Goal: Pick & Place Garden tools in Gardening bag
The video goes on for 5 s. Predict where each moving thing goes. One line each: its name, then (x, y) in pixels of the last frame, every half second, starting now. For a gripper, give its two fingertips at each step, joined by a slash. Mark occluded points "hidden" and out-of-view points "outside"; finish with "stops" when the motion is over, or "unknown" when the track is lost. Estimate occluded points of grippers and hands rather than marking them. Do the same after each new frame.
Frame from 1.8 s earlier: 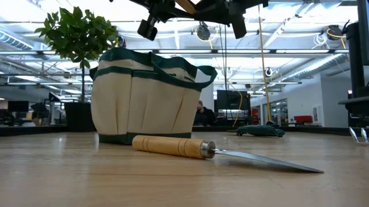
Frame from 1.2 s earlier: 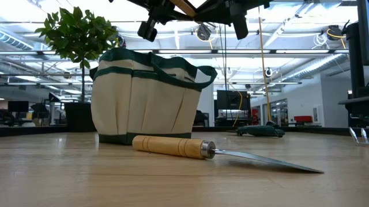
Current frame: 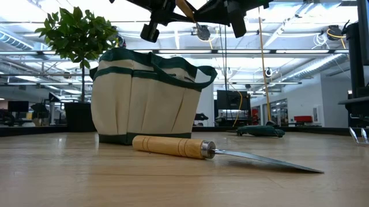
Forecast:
wooden-handled hand rake: (190, 16) (192, 9) (190, 13) (191, 15) (193, 17) (195, 18) (197, 21) (202, 34) (206, 25) (203, 12) (195, 2)
robot's left gripper: (192, 18)/(195, 10) (191, 11)/(194, 4) (188, 14)/(190, 7) (189, 12)/(192, 5) (191, 16)/(194, 10) (193, 15)/(196, 9) (192, 20)/(197, 10) (188, 21)/(192, 7) (177, 23)/(179, 10) (167, 25)/(168, 13) (151, 10)/outside
robot's right gripper: (195, 22)/(195, 19) (199, 27)/(199, 18) (198, 21)/(199, 12) (195, 20)/(196, 11) (186, 33)/(186, 23) (186, 31)/(186, 26) (190, 35)/(191, 31) (196, 46)/(196, 43) (200, 37)/(200, 35) (191, 6)/(192, 8) outside

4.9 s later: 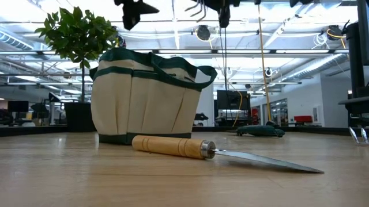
wooden-handled hand rake: (199, 1) (178, 3) (160, 13) (163, 36) (163, 38) (169, 65) (173, 81) stops
robot's left gripper: (157, 13)/(156, 0) (126, 7)/outside (109, 13)/outside (106, 15)/(102, 2) (106, 15)/(102, 2) (106, 14)/(102, 1) (105, 13)/(101, 0) (104, 13)/outside stops
robot's right gripper: outside outside (147, 12)/(149, 15) (150, 43)/(152, 46) (150, 44)/(153, 48) (149, 43)/(153, 50) (153, 22)/(157, 29) (220, 25)/(220, 31) (356, 38)/(338, 45) outside outside

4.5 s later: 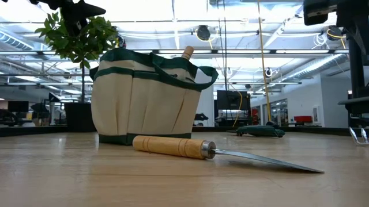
wooden-handled garden fork: (366, 137) (366, 137) (366, 137) (367, 137) (368, 137) (368, 133) (323, 69) hidden hidden (158, 12) (157, 44)
robot's right gripper: outside outside outside outside outside outside (345, 77)/(333, 79) outside outside outside (155, 30)/(157, 34)

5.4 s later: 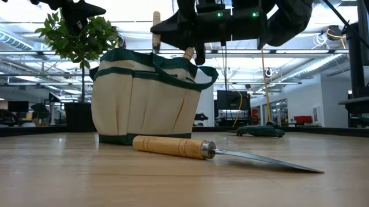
wooden-handled garden fork: (156, 47) (156, 45) (156, 64) (156, 84) stops
robot's left gripper: (105, 11)/outside (105, 12)/outside (105, 12)/outside (105, 11)/outside (100, 3)/outside (65, 29)/(60, 10) outside outside outside outside outside
robot's right gripper: (153, 30)/(155, 34) (152, 30)/(155, 34) (151, 32)/(155, 39) (151, 21)/(157, 32) outside/(164, 2) outside/(191, 10) (212, 0)/(212, 13) (215, 1)/(215, 13) stops

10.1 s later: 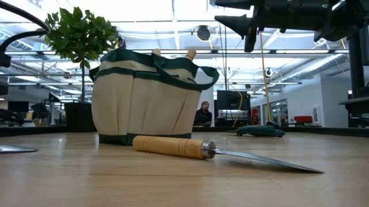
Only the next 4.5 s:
steel garden trowel: (7, 148) (2, 150) hidden hidden hidden hidden hidden (183, 2) stops
robot's right gripper: (215, 4)/(214, 17) (215, 3)/(214, 17) (215, 2)/(214, 16) outside outside outside outside outside outside outside

